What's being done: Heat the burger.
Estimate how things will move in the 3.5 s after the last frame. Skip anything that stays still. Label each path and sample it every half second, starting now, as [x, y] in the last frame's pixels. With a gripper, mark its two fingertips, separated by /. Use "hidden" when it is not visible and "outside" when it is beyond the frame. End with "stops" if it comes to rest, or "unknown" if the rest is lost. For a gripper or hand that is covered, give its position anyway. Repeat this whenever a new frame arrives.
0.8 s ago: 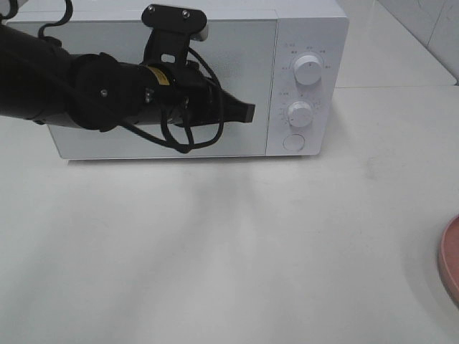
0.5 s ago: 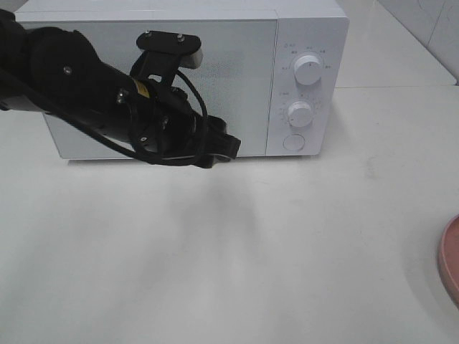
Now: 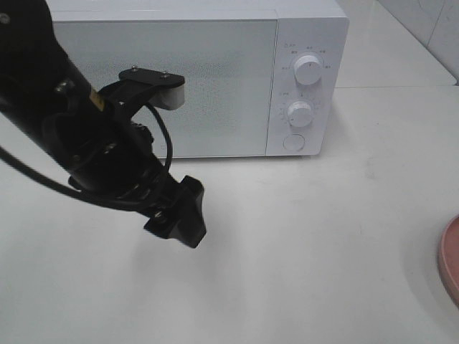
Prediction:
robot gripper: [194, 247]/[206, 231] [87, 221]/[101, 204] outside outside outside outside outside outside

